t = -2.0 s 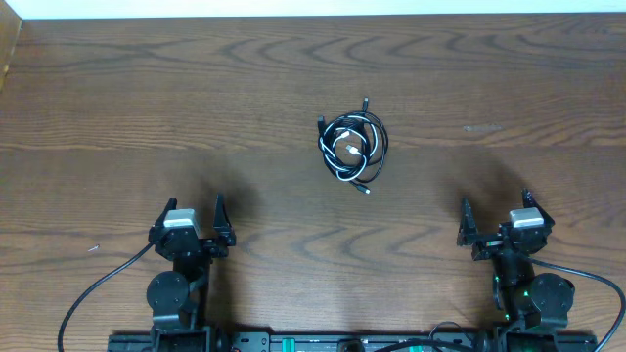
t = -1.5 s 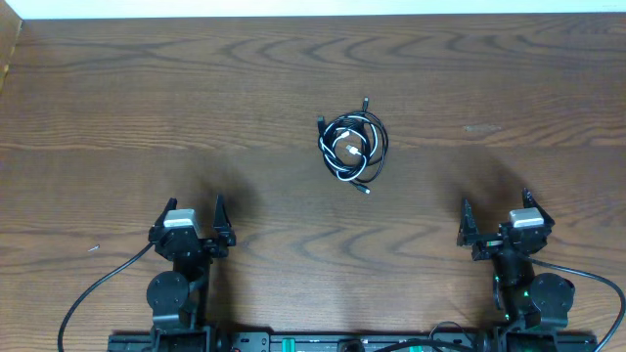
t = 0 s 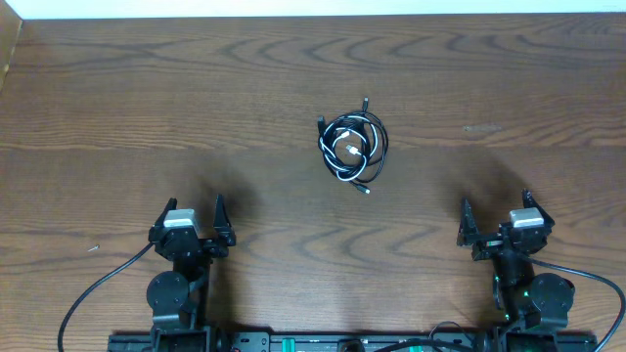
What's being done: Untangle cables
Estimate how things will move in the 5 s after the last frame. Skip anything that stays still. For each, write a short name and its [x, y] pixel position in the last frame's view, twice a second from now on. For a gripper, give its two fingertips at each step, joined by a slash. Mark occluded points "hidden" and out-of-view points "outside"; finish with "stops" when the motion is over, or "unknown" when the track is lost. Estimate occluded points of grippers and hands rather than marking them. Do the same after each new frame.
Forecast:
black cable: [354, 145] [354, 145] [354, 145] [354, 145] [354, 145] [354, 145] [354, 145] [354, 145] [354, 145] [364, 133] [376, 119]
white cable: [349, 148] [349, 148] [349, 148] [349, 148] [349, 148] [349, 148] [349, 148] [349, 148] [349, 148] [360, 144] [373, 140]
robot's left gripper: [177, 201]/[220, 198] [175, 202]/[218, 197] [179, 201]/[221, 198] [183, 192]/[228, 194] [185, 166]/[230, 171] [191, 144]/[236, 154] [220, 111]/[262, 125] [261, 118]/[300, 135] [268, 127]/[306, 134] [272, 136]/[308, 137] [272, 136]/[308, 136]
robot's right gripper: [462, 199]/[518, 192] [463, 199]/[519, 192] [460, 201]/[517, 189] [461, 197]/[521, 182] [456, 180]/[515, 155] [443, 149]/[491, 118] [425, 125]/[462, 99] [416, 117]/[450, 95] [407, 112]/[432, 108] [366, 143]/[381, 144] [365, 123]/[365, 123]

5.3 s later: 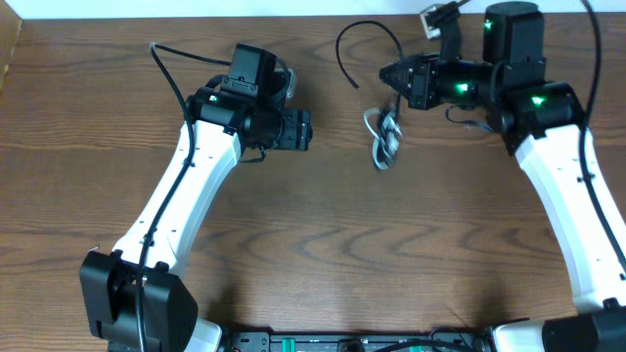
black cable: [384, 110] [402, 141] [403, 139] [406, 145] [405, 144] [392, 133] [381, 124] [371, 116] [354, 126] [361, 142] [375, 151]
white cable: [382, 137] [399, 156] [398, 153] [399, 162] [395, 160] [372, 144] [353, 129] [339, 117] [309, 125] [305, 122] [317, 110]
robot's left gripper: [274, 134]/[309, 135] [296, 128]/[328, 130] [315, 122]/[345, 126] [372, 131]/[399, 142] [387, 142]/[393, 143] [372, 133]/[373, 133] [333, 99]/[335, 99] [301, 98]/[303, 98] [276, 115]/[277, 115] [289, 110]/[291, 110] [316, 87]/[317, 87]
robot's right gripper: [380, 74]/[380, 74] [399, 78]/[399, 78] [404, 83]/[404, 83] [404, 88]/[404, 88] [404, 88]/[404, 88] [428, 97]/[428, 97] [467, 109]/[467, 109] [504, 125]/[504, 125] [552, 137]/[552, 137] [484, 105]/[512, 118] [410, 96]/[430, 89]

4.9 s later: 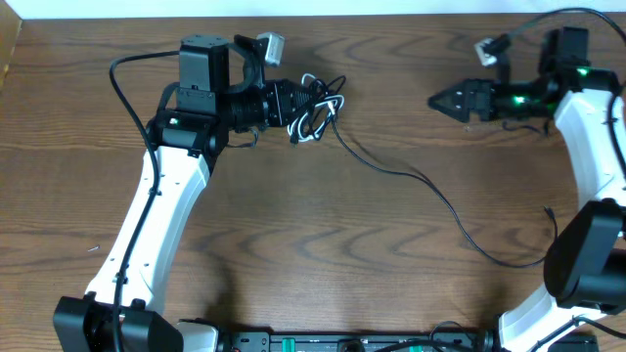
black cable: [377, 153] [372, 146] [370, 145] [371, 149] [376, 151] [380, 156] [371, 151] [365, 147] [360, 146] [358, 152] [362, 142]
white cable: [315, 110] [322, 109] [325, 114] [324, 122] [323, 119] [319, 119] [318, 119] [314, 118] [311, 118] [313, 124] [320, 115]
robot's left gripper: [314, 94]/[315, 94] [325, 76]/[326, 76] [335, 88]/[335, 88] [339, 90]/[339, 89] [338, 96]/[339, 96] [336, 98]/[337, 98] [336, 98]/[336, 98] [335, 98]/[336, 98] [309, 83]/[310, 82] [312, 77]/[313, 76] [324, 75]/[324, 74]
robot's right gripper: [427, 100]/[448, 98] [371, 85]/[388, 74] [343, 82]/[363, 69] [338, 68]/[355, 57] [378, 60]/[393, 63] [354, 79]/[365, 86] [331, 93]/[341, 100] [318, 107]/[320, 108] [364, 101]/[366, 102] [333, 106]/[344, 99] [310, 108]/[325, 93]

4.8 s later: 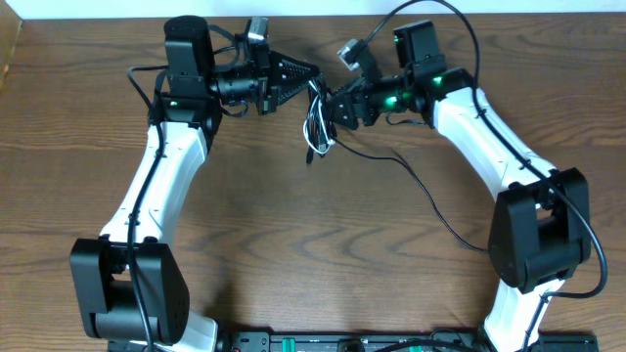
black cable: [358, 150] [367, 131] [432, 129] [416, 148] [400, 160] [392, 168] [389, 171] [391, 174] [391, 172] [389, 172] [385, 170]
white cable: [318, 120] [324, 108] [397, 93] [373, 109] [357, 126] [344, 137] [344, 139] [346, 142] [360, 143] [357, 147] [352, 148]
robot's left gripper: [319, 72]/[319, 71] [317, 73]/[318, 72] [256, 121]/[257, 120] [297, 106]/[327, 100] [310, 101]/[348, 99] [314, 108]/[350, 106] [321, 111]/[339, 109] [316, 117]/[317, 117] [301, 135]/[303, 135] [334, 133]/[335, 133] [350, 108]/[352, 107]
robot's right gripper: [317, 112]/[330, 99] [335, 91]/[335, 91] [420, 98]/[420, 98] [401, 120]/[401, 120] [386, 129]/[386, 129] [367, 141]/[367, 141] [368, 142]/[368, 142] [372, 144]/[372, 144] [415, 116]/[415, 116] [437, 100]/[446, 103] [377, 111]/[393, 117]

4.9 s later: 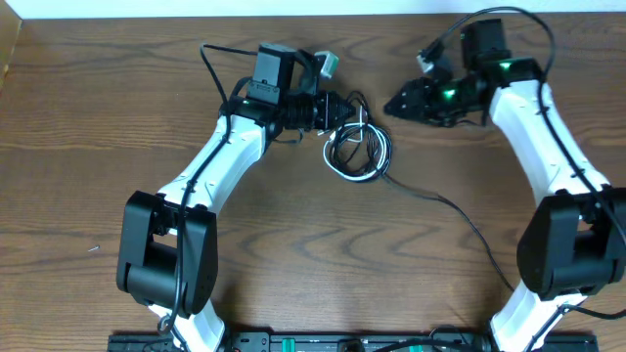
black cable: [387, 172] [377, 161] [366, 151] [364, 156] [374, 151] [377, 139] [347, 154] [324, 166] [329, 165] [324, 170] [319, 173]
white cable: [355, 150] [341, 142] [327, 134] [329, 144] [356, 136] [381, 118] [355, 130] [335, 141] stops
robot's left gripper: [352, 110]/[353, 110] [336, 85]/[337, 85] [330, 86]/[332, 86] [327, 86]/[329, 85] [291, 98]/[293, 97] [261, 141]/[263, 141] [221, 143]/[224, 143] [240, 118]/[280, 120] [276, 113]/[316, 119] [266, 83]/[310, 91] [290, 102]/[327, 110]
robot's right gripper: [386, 109]/[401, 114] [352, 106]/[368, 113] [323, 92]/[343, 103] [312, 111]/[319, 115] [369, 118]/[369, 118] [459, 80]/[459, 80] [537, 90]/[537, 90] [515, 91]/[528, 99] [513, 91]/[530, 101] stops

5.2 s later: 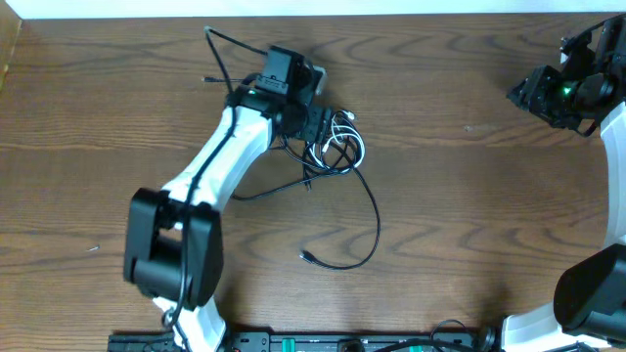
black cable: [319, 172] [319, 172] [319, 172] [319, 153] [327, 141] [331, 147] [367, 153] [364, 159] [358, 170] [352, 172] [348, 164]
white cable: [335, 141] [335, 141] [335, 141] [333, 124] [336, 114] [333, 121] [380, 124] [375, 131] [368, 137] [360, 144] [357, 138]
robot's left gripper: [300, 120]/[329, 127] [307, 131]/[329, 136] [320, 136]/[322, 136] [324, 108]/[326, 108] [323, 87]/[325, 87] [323, 87]/[325, 87] [254, 75]/[255, 75] [241, 87]/[266, 84] [318, 99]/[347, 106] [308, 102]/[325, 104] [291, 106]/[293, 106]
robot's right gripper: [509, 93]/[528, 103] [509, 93]/[528, 104] [505, 94]/[526, 104] [455, 83]/[482, 91] [379, 83]/[403, 82] [339, 114]/[356, 110] [418, 114]/[418, 114] [394, 119]/[394, 119] [379, 131]/[379, 131] [371, 139]/[371, 139] [370, 137]/[370, 137]

